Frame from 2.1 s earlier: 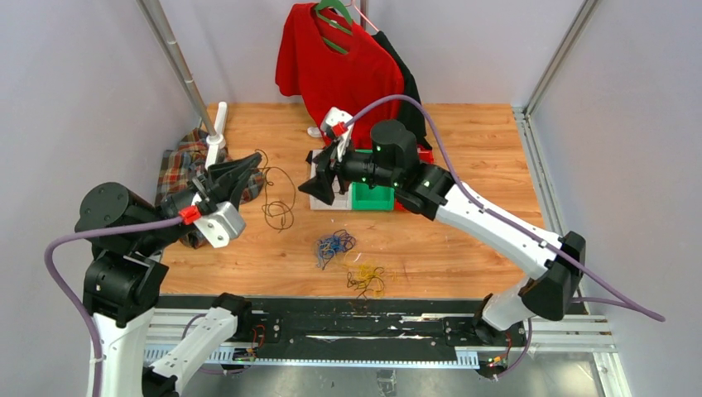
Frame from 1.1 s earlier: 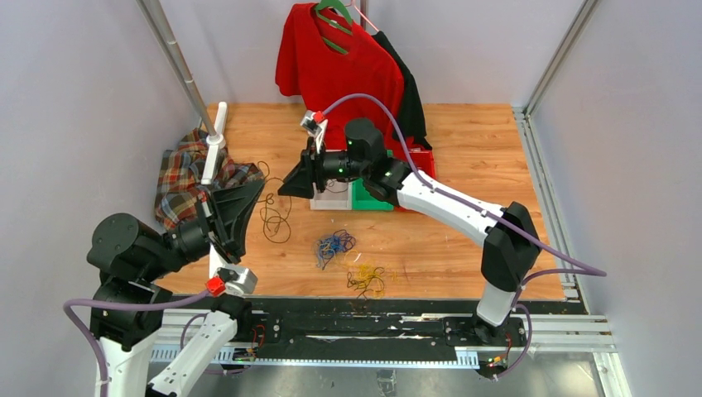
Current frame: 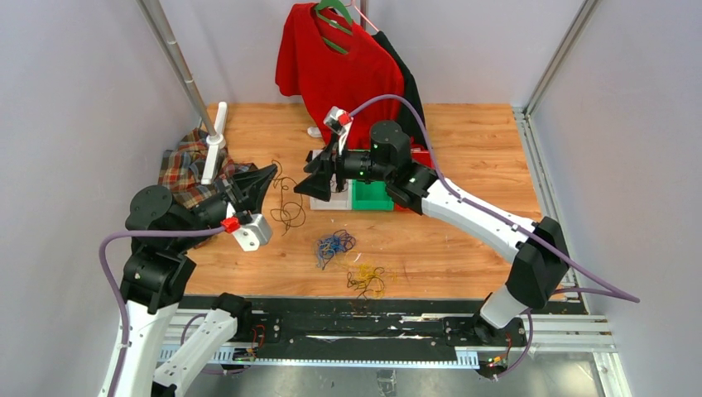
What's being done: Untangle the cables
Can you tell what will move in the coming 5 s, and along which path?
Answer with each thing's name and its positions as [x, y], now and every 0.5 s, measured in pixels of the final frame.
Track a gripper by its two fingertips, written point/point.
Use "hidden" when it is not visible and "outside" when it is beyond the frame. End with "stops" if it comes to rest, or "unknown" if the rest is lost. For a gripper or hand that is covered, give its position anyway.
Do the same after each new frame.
dark brown cable: [287, 202] [286, 205] [286, 200] [327, 173] [331, 174] [331, 173] [331, 177] stops
robot's left gripper: [278, 167]/[278, 167] [274, 170]/[274, 170] [276, 168]/[276, 169] [305, 122]/[305, 122] [325, 92]/[325, 92] [335, 90]/[335, 90] [336, 126]/[336, 126] [335, 151]/[335, 151] [334, 163]/[334, 163] [331, 143]/[333, 161] [330, 164]/[332, 178]
robot's right gripper: [294, 189]/[302, 171] [282, 211]/[291, 195] [296, 183]/[297, 183] [326, 148]/[326, 147] [341, 139]/[341, 139] [351, 136]/[351, 136] [366, 153]/[367, 152] [373, 156]/[374, 156] [382, 155]/[384, 154] [393, 149]/[398, 147] [378, 160]/[387, 157]

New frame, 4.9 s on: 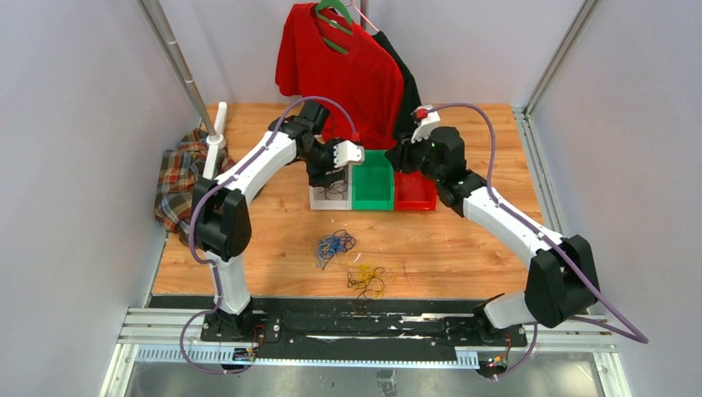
robot's left gripper: [328, 167]/[329, 186] [333, 158]/[339, 176] [253, 97]/[281, 122] [210, 146]/[241, 164] [212, 154]/[242, 174] [212, 154]/[241, 175] [214, 157]/[244, 180] [225, 172]/[252, 194] [240, 190]/[263, 213] [267, 209]/[282, 236] [279, 212]/[291, 238]
robot's right gripper: [385, 153]/[394, 151] [370, 192]/[379, 188] [333, 162]/[348, 153] [303, 164]/[307, 162] [325, 164]/[326, 164] [327, 172]/[328, 172] [327, 166]/[340, 155] [342, 194]/[359, 182] [366, 259]/[384, 247] [372, 266]/[376, 264] [366, 246]/[367, 245]

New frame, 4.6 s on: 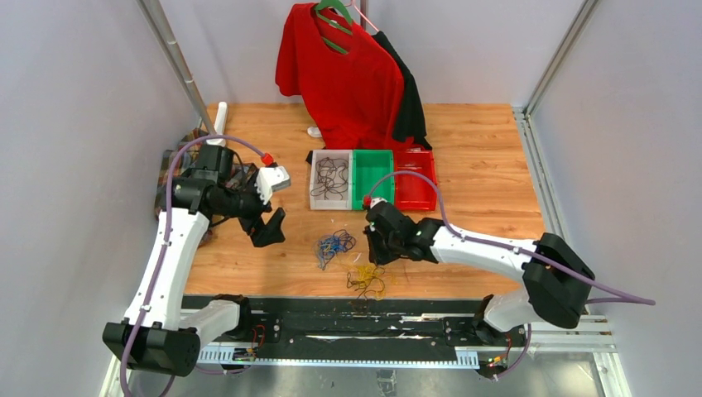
blue cable: [335, 247] [335, 247] [335, 247] [334, 248] [332, 252] [324, 254] [317, 255] [315, 253] [312, 251] [322, 243] [339, 236]
long yellow cable: [365, 277] [365, 277] [364, 277] [355, 269] [336, 257] [325, 253] [315, 247] [312, 241] [309, 236] stops
dark brown cable: [365, 282] [365, 282] [364, 282] [357, 281] [343, 279] [330, 273] [320, 266] [318, 259] [313, 251] stops
short yellow cable: [365, 274] [365, 274] [365, 274] [357, 271] [340, 267] [328, 262] [318, 254] [315, 248] [310, 240] [311, 242] [315, 247]
robot's left gripper: [272, 211]/[285, 238] [281, 212]/[292, 237] [280, 211]/[291, 237] [280, 207]/[291, 234] [295, 210]/[300, 235] [304, 215]/[306, 233] [300, 220]/[300, 220] [297, 211]/[298, 211] [297, 208]/[297, 208] [290, 187]/[290, 187] [276, 170]/[276, 170]
robot's right gripper: [371, 258]/[372, 258] [361, 250]/[369, 247] [352, 260]/[357, 256] [343, 243]/[343, 243] [323, 231]/[324, 230] [307, 217]/[307, 216] [305, 214]/[305, 213] [296, 209]/[302, 199] [290, 204]/[303, 193] [297, 215]/[309, 205] [313, 226]/[325, 216]

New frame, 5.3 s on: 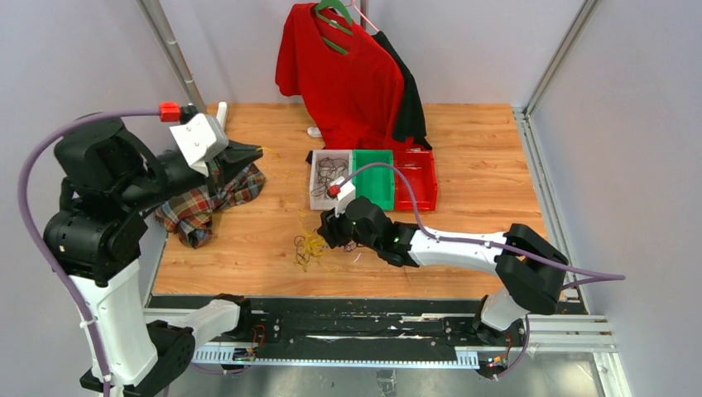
blue cable: [343, 238] [343, 238] [347, 248] [339, 254] stops
long yellow cable: [304, 225] [273, 173] [245, 175] [259, 191] [267, 200] [267, 182] [261, 160] [214, 139] [170, 110] [225, 151] [266, 179]
dark brown cable: [305, 251] [281, 201] [261, 222] [277, 225] [302, 250] [284, 215] [297, 224] [301, 231] stops
short yellow cable: [313, 246] [277, 197] [259, 205] [278, 219] [303, 248] [288, 217] [303, 233] [307, 244] stops
robot's left gripper: [264, 149]/[264, 149] [236, 110]/[236, 110] [201, 87]/[201, 87] [251, 144]/[251, 144] [268, 163]/[268, 163] [264, 152]/[264, 152] [246, 129]/[246, 129] [178, 99]/[179, 99] [130, 63]/[131, 63] [208, 111]/[208, 111] [275, 161]/[275, 161]
robot's right gripper: [319, 230]/[330, 221] [331, 236]/[341, 227] [346, 250]/[360, 239] [315, 225]/[331, 205] [283, 219]/[297, 197] [271, 221]/[279, 209] [286, 227]/[292, 217] [308, 244]/[313, 236] [317, 254]/[325, 239] [311, 233]/[324, 210] [297, 202]/[308, 171]

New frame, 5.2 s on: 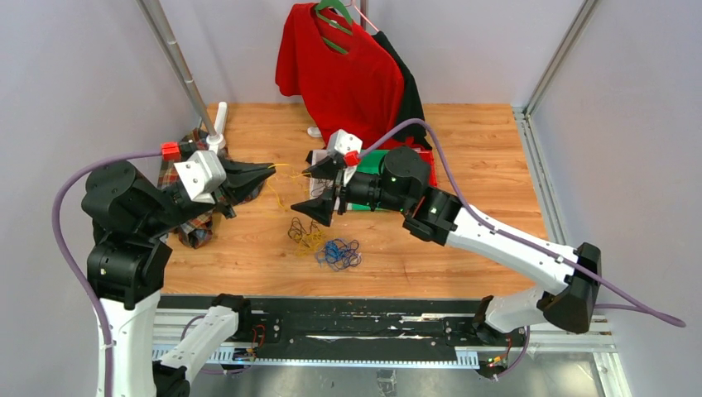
long yellow cable: [275, 184] [292, 168] [415, 170] [417, 187] [414, 191] [414, 191] [414, 188] stops
robot's left gripper: [276, 166]/[277, 166] [274, 161]/[282, 175] [261, 162]/[287, 193] [256, 163]/[283, 192] [251, 160]/[280, 186] [252, 162]/[281, 188] [256, 167]/[283, 193] [260, 173]/[285, 199] [265, 181]/[287, 209] [279, 206]/[296, 228] [288, 218]/[296, 229]
robot's right gripper: [291, 205]/[301, 174] [291, 175]/[291, 174] [408, 157]/[409, 157] [410, 169]/[411, 169] [408, 174]/[413, 173] [405, 173]/[420, 170] [405, 162]/[427, 159] [407, 152]/[421, 150] [413, 162]/[416, 161] [415, 183]/[424, 182] [384, 197]/[389, 196]

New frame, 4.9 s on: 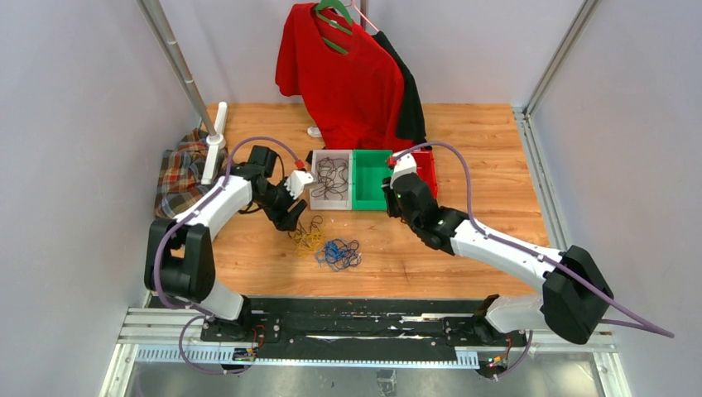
dark brown cable: [305, 229] [305, 229] [305, 229] [305, 229] [306, 229] [305, 225] [304, 223] [307, 222] [313, 210] [314, 191] [304, 171]
short yellow cable: [310, 241] [310, 241] [310, 241] [310, 241] [311, 240] [313, 245] [314, 250] [315, 253] stops
robot's left gripper: [287, 215]/[296, 229] [295, 223]/[295, 223] [293, 208]/[298, 215] [295, 214]/[302, 221] [298, 223]/[298, 223] [295, 204]/[295, 204] [297, 209]/[297, 209] [300, 209]/[300, 209] [296, 194]/[296, 194] [290, 182]/[290, 182] [263, 127]/[263, 127]
robot's right gripper: [387, 194]/[393, 192] [385, 198]/[386, 198] [373, 199]/[378, 198] [372, 201]/[375, 200] [375, 201]/[376, 201] [349, 205]/[359, 199] [302, 217]/[314, 202] [294, 216]/[302, 207] [294, 203]/[298, 198] [330, 224]/[338, 217] [340, 230]/[346, 226]

